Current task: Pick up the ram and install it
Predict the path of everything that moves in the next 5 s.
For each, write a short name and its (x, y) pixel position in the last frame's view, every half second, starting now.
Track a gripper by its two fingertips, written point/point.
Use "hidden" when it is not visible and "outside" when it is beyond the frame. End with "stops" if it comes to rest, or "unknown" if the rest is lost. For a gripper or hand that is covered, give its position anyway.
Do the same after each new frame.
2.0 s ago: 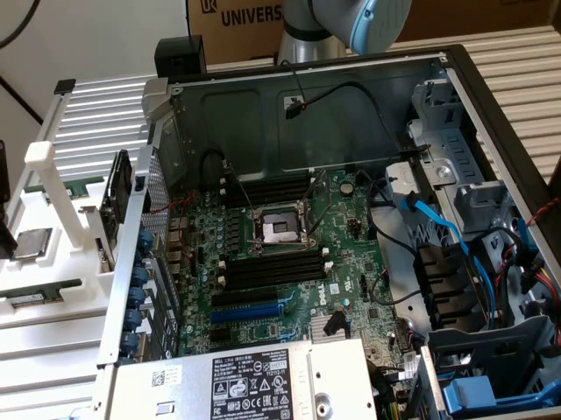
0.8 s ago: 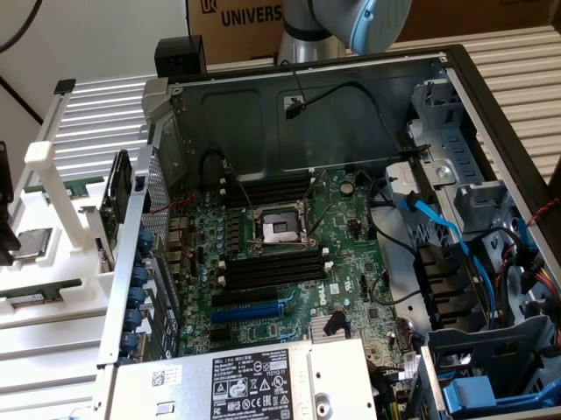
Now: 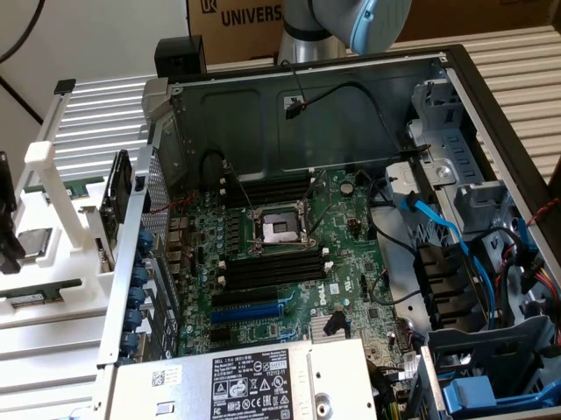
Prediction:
black robot gripper: (11, 272)/(20, 255) (17, 277)/(25, 260) (21, 279)/(29, 263) (24, 282)/(31, 265) (26, 283)/(34, 267) (28, 285)/(36, 269) (31, 287)/(38, 271) (32, 289)/(39, 273) (33, 291)/(40, 274) (35, 292)/(42, 276) (37, 293)/(44, 277)

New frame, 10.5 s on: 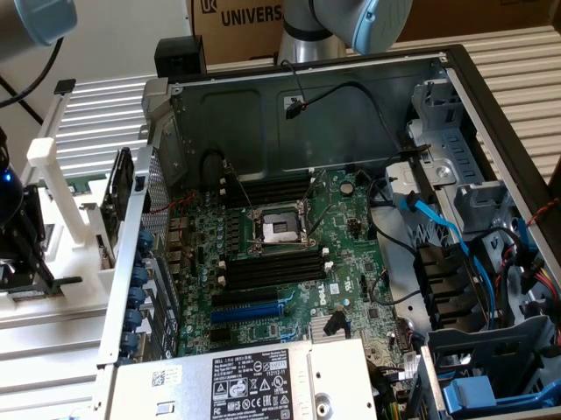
green RAM stick: (39, 290) (34, 278) (30, 266) (25, 254) (20, 241) (15, 231) (11, 217) (9, 195) (6, 177) (4, 159) (3, 148)
black robot gripper: (45, 290)/(47, 284) (37, 277)/(40, 272) (29, 265)/(32, 259) (21, 252)/(25, 247) (14, 239)/(18, 234) (8, 229)/(11, 224) (4, 224)/(8, 219) outside outside outside outside

